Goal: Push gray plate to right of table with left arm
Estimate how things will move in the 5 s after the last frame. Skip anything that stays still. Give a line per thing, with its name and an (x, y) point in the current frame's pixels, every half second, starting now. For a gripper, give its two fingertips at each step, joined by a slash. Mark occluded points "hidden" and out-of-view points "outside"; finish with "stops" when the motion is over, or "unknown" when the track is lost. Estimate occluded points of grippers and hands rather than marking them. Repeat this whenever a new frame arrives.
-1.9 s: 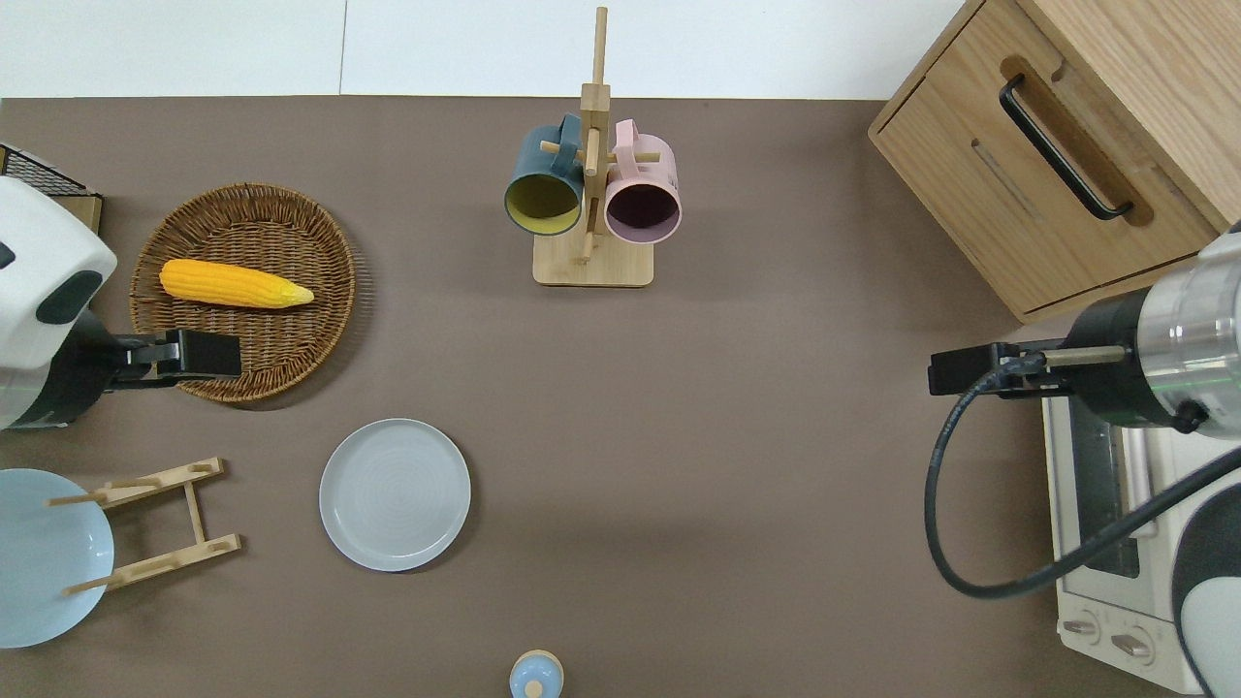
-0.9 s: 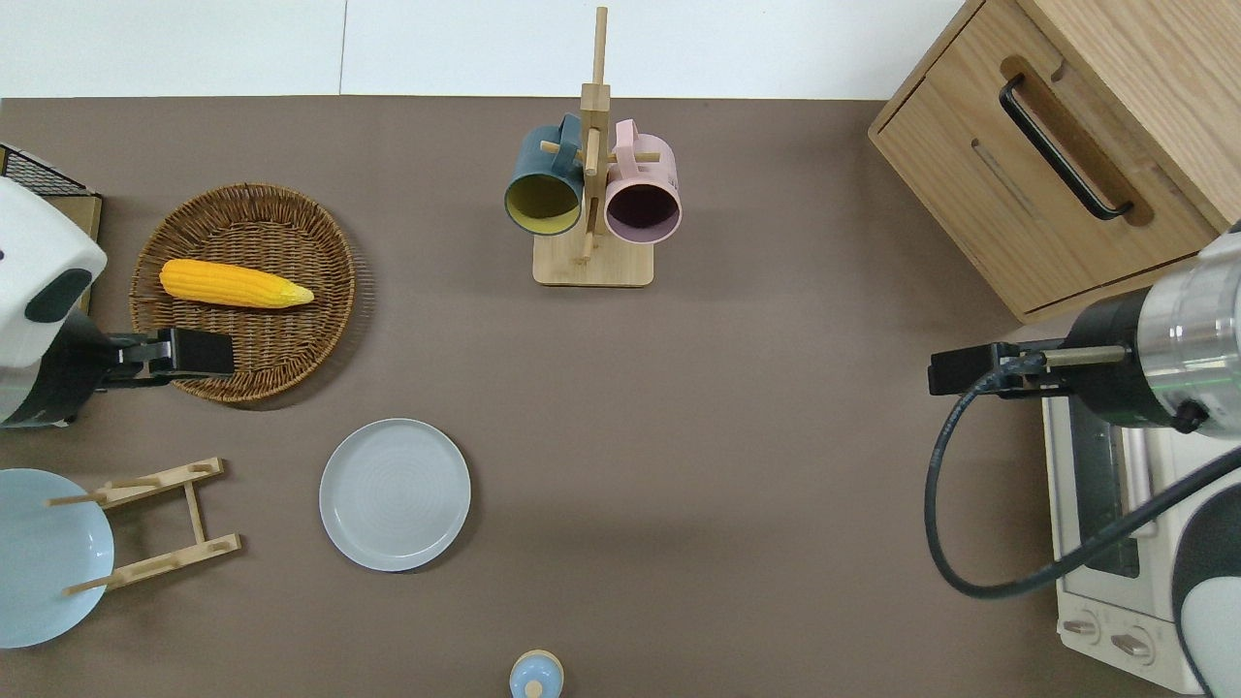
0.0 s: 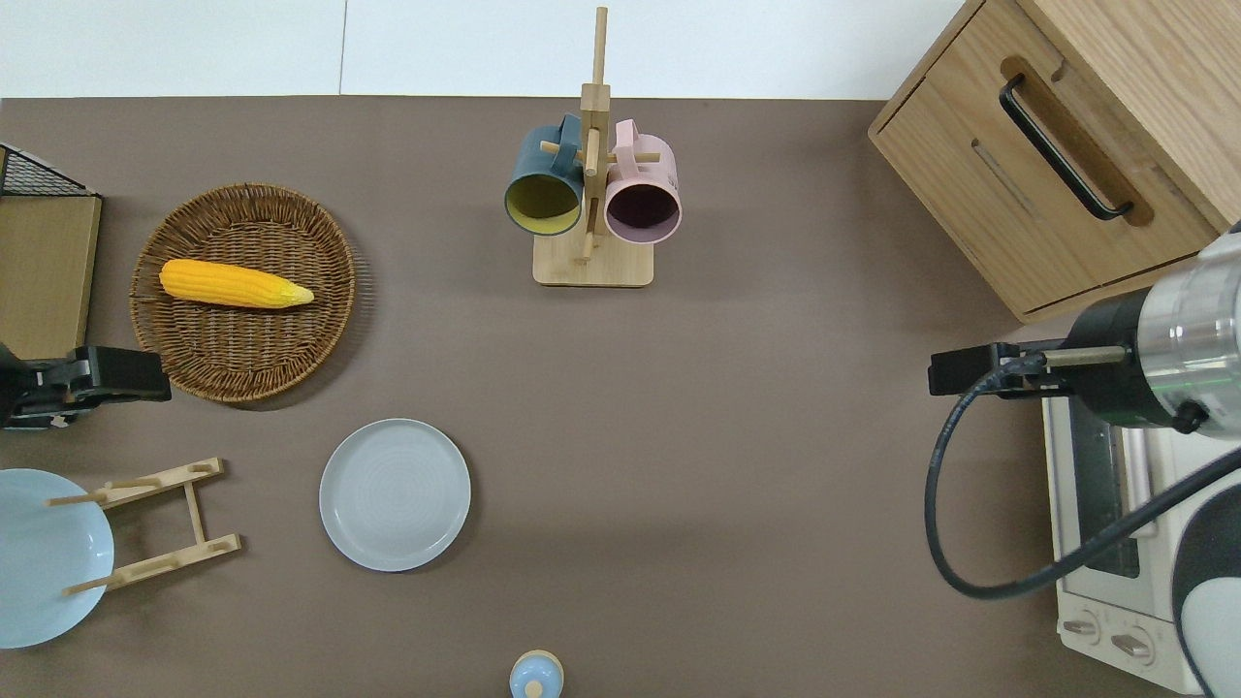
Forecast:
gray plate: (396, 494) (396, 494) (396, 494) (396, 494) (396, 494) (396, 494) (397, 494) (399, 494) (399, 494) (424, 491) (460, 488)
robot's left gripper: (163, 393)/(52, 420) (191, 415)/(90, 441) (220, 427)/(130, 448) (269, 444)/(188, 461) (304, 472)/(232, 488) (336, 497)/(272, 513) (345, 505)/(293, 518) (346, 508)/(312, 516) (332, 511)/(330, 511) (356, 507)/(355, 507) (393, 505)/(391, 506)

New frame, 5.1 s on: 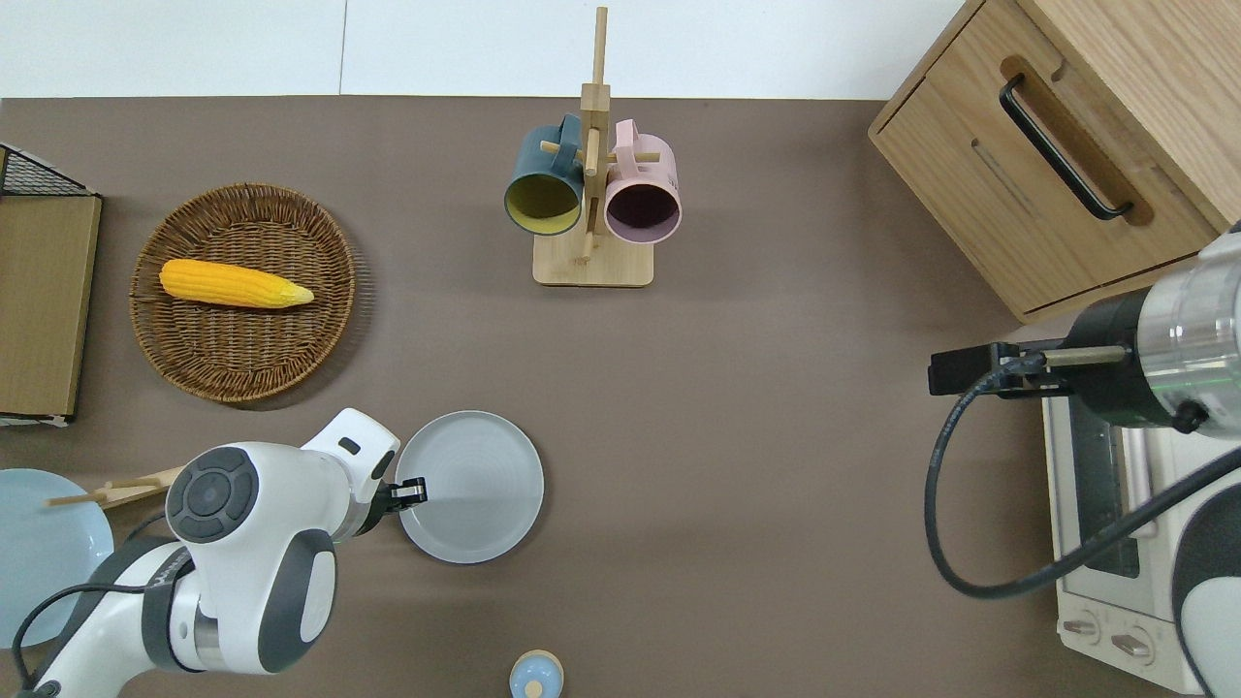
gray plate: (469, 487) (511, 482) (553, 477) (594, 473) (630, 472) (666, 472) (699, 470) (722, 474) (731, 477) stops
robot's left gripper: (403, 504)/(401, 504) (457, 491)/(456, 492) (490, 494)/(489, 494) (527, 497)/(525, 497) (560, 496)/(558, 497) (599, 500)/(598, 501) (637, 500)/(635, 501) (659, 506)/(657, 506) (679, 497)/(651, 507) (665, 472)/(599, 494) (593, 445)/(521, 467)

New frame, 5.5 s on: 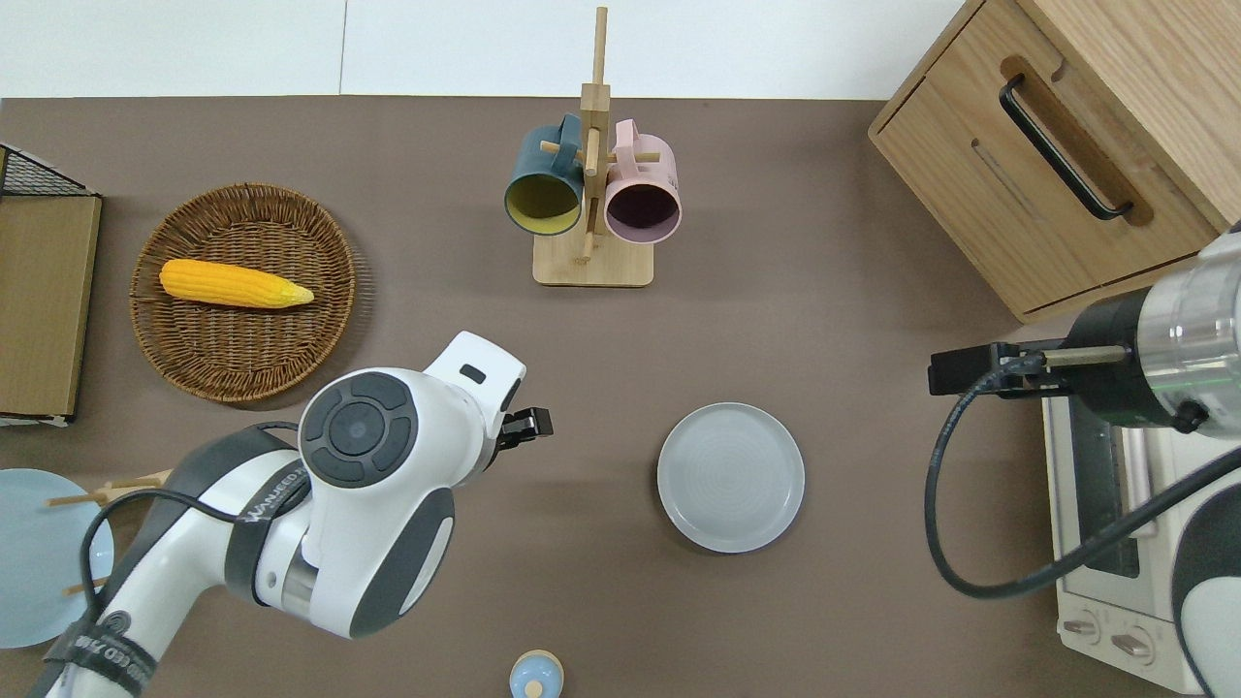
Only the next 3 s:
robot's left gripper: (528, 434)/(454, 454) (455, 410)/(378, 432) (296, 374)/(210, 397) (231, 370)/(136, 394) (125, 411)/(11, 439) (117, 422)/outside (117, 420)/outside

